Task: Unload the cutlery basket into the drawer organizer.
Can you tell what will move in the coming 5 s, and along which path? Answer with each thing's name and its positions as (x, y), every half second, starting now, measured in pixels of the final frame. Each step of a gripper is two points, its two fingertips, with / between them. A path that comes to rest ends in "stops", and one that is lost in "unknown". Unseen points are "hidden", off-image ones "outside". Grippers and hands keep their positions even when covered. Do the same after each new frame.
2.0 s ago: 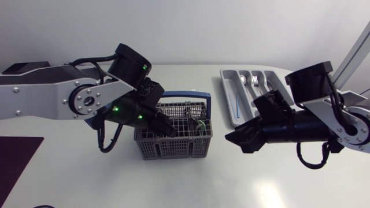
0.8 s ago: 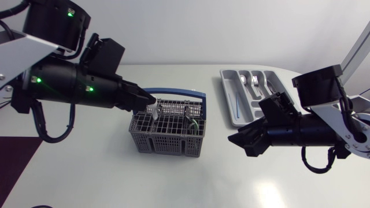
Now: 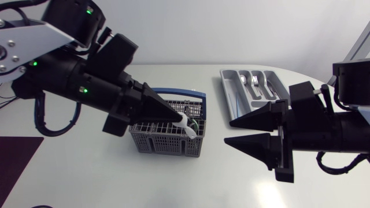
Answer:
white plastic spoon: (184, 125) (196, 139) (200, 144) (216, 143) (257, 128) (276, 115) (278, 112) (274, 116) (271, 119) stops
robot's left gripper: (180, 126)/(181, 128) (194, 144)/(194, 147) (197, 142)/(196, 145) (185, 111)/(185, 127) (169, 99)/(178, 121) (172, 114)/(185, 140) (169, 116)/(182, 141) (166, 122)/(180, 148) (165, 123)/(180, 149) (174, 128)/(187, 151) (178, 124)/(191, 141)
robot's right gripper: (222, 142)/(229, 125) (205, 161)/(209, 137) (200, 152)/(200, 147) (212, 156)/(212, 156) (260, 133)/(260, 133) (277, 124)/(277, 124) (281, 113)/(281, 113) (278, 116)/(278, 116) (281, 115)/(284, 98) (280, 118)/(296, 99) (280, 127)/(300, 109)

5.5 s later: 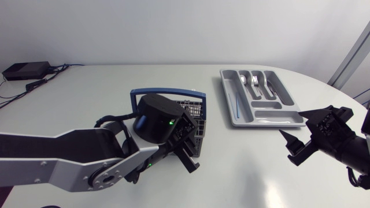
metal spoon: (187, 115) hidden hidden hidden (190, 109) (209, 91) (232, 93) (242, 95) stops
robot's left gripper: (184, 126)/(195, 140) (189, 127)/(196, 137) (193, 127)/(196, 130) (195, 120)/(197, 123) (190, 97)/(192, 100) (207, 72)/(210, 75) (224, 79)/(228, 81) (233, 77)/(237, 79) (234, 78)/(237, 80) (234, 78)/(237, 80) (231, 78)/(241, 84)
robot's right gripper: (278, 132)/(298, 115) (276, 136)/(296, 118) (278, 135)/(298, 117) (277, 139)/(297, 121) (274, 141)/(296, 121) (264, 128)/(287, 109) (248, 105)/(264, 90) (233, 99)/(247, 87) (234, 97)/(241, 91) (234, 97)/(236, 96) (233, 99)/(233, 99)

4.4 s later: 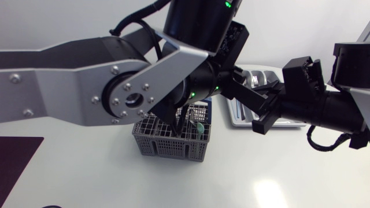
metal spoon: (243, 95) (243, 95) (244, 104) (263, 108) (282, 112) (279, 112) (274, 121) stops
robot's left gripper: (234, 78)/(237, 80) (233, 79)/(238, 82) (197, 48)/(226, 60) (185, 60)/(206, 85) (193, 90)/(202, 121) (194, 100)/(200, 129) (194, 103)/(198, 133) (190, 115)/(189, 143) (194, 123)/(188, 142) (195, 123)/(187, 139) (194, 123)/(189, 134)
robot's right gripper: (234, 97)/(236, 95) (234, 97)/(234, 97) (241, 108)/(241, 108) (272, 130)/(272, 130) (283, 117)/(283, 117) (278, 116)/(278, 116) (276, 117)/(274, 109) (278, 123)/(281, 100) (272, 153)/(277, 125) (267, 170)/(273, 138) (266, 178)/(271, 145)

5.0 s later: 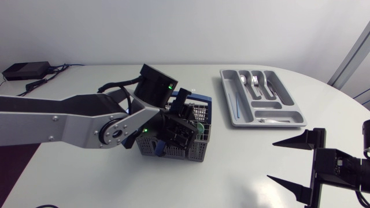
metal spoon: hidden hidden hidden (191, 114) (209, 112) (228, 110) (241, 111) (245, 113) hidden (242, 114) (265, 110)
robot's left gripper: (194, 123)/(189, 134) (194, 126)/(192, 130) (192, 121)/(191, 124) (185, 104)/(184, 107) (172, 100)/(171, 104) (209, 102)/(210, 106) (225, 101)/(227, 103) (226, 103)/(228, 105) (226, 104)/(228, 106) (219, 92)/(233, 105) (192, 54)/(210, 79)
robot's right gripper: (266, 178)/(271, 145) (265, 181)/(271, 148) (263, 185)/(269, 150) (260, 191)/(267, 154) (260, 177)/(274, 141) (250, 156)/(268, 126) (241, 134)/(261, 107) (233, 118)/(243, 104) (235, 110)/(237, 107) (237, 113)/(237, 112) (262, 111)/(262, 111)

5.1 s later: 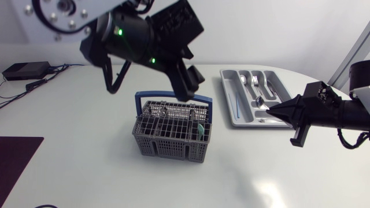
metal spoon: (271, 109) (277, 111) (278, 116) (275, 120) stops
green plastic spoon: (201, 132) (201, 132) hidden hidden (201, 132) (201, 132) (201, 132) (201, 131) (203, 124) (214, 111) (226, 99)
robot's left gripper: (193, 64)/(205, 94) (199, 105)/(193, 138) (199, 123)/(187, 149) (201, 122)/(189, 146) (201, 126)/(191, 142) (201, 127)/(195, 138) (201, 132)/(198, 137) (201, 130)/(199, 133) (201, 117)/(200, 120) (199, 89)/(198, 93) (213, 76)/(215, 79)
robot's right gripper: (266, 112)/(266, 112) (272, 114)/(272, 114) (275, 117)/(275, 117) (273, 122)/(272, 112) (269, 134)/(268, 119) (267, 147)/(265, 130) (267, 149)/(266, 132) (268, 152)/(267, 133) (270, 155)/(270, 136) (265, 138)/(272, 116) (254, 119)/(269, 97)

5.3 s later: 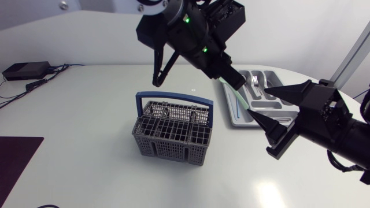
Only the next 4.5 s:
green plastic spoon: (233, 92) (235, 92) (237, 92) (237, 93) (242, 97) (261, 105) (276, 109) (276, 115) (275, 120) (275, 120)
robot's left gripper: (221, 77)/(223, 80) (222, 81)/(224, 83) (226, 83)/(228, 85) (227, 84)/(230, 86) (223, 78)/(236, 86) (181, 49)/(207, 61) (130, 61)/(154, 73) (111, 82)/(134, 94) (108, 98)/(129, 112) (108, 110)/(128, 123)
robot's right gripper: (246, 112)/(264, 91) (232, 106)/(245, 91) (230, 101)/(241, 89) (230, 98)/(236, 91) (232, 97)/(233, 95) (258, 106)/(258, 105) (270, 111)/(270, 110) (274, 116)/(274, 112) (264, 120)/(267, 99) (237, 138)/(241, 115)

